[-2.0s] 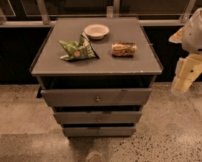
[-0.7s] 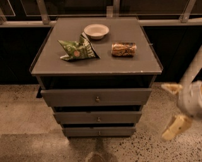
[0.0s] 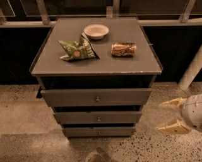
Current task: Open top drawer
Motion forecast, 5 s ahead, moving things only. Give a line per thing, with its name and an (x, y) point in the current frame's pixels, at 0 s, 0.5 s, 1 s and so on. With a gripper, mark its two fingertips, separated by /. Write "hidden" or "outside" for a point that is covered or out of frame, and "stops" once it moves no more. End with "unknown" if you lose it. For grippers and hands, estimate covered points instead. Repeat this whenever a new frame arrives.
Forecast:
robot gripper: (159, 105)/(158, 129) (159, 111)/(158, 121) (157, 114)/(157, 118) (153, 107)/(152, 110) (151, 100)/(151, 103) (149, 95)/(148, 98) (143, 93)/(142, 96) (138, 89)/(137, 91) (134, 83)/(134, 85) (132, 79)/(131, 82) (131, 81)/(130, 83)

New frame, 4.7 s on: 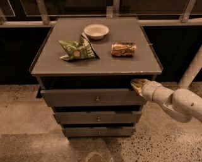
robot gripper: (132, 80)/(131, 83) (131, 81)/(130, 84) (128, 79)/(127, 81) (126, 77)/(125, 79) (125, 78)/(124, 80) (125, 78)/(124, 80) (124, 80)/(123, 83) (125, 84)/(125, 86) (127, 86)/(126, 88) (126, 84)/(126, 86) (125, 84)/(125, 86)

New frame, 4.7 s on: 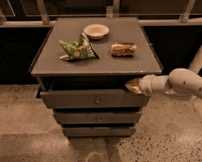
grey top drawer: (97, 92) (97, 92) (97, 92) (97, 93) (96, 97) (96, 97) (96, 98) (96, 102) (96, 103) (96, 104) (96, 105)
robot gripper: (126, 84)/(125, 86) (125, 84)/(125, 86) (124, 85)/(124, 87) (125, 86)/(124, 88) (127, 90)/(126, 92) (126, 91)/(126, 93) (126, 92)/(126, 94) (127, 97)/(126, 99) (127, 100)/(126, 102) (127, 101)/(126, 103) (127, 102)/(127, 104)

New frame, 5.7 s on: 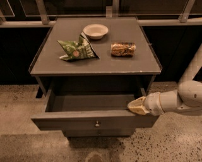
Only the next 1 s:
robot gripper: (128, 104)/(128, 107) (130, 103)/(130, 105) (130, 98)/(130, 101)

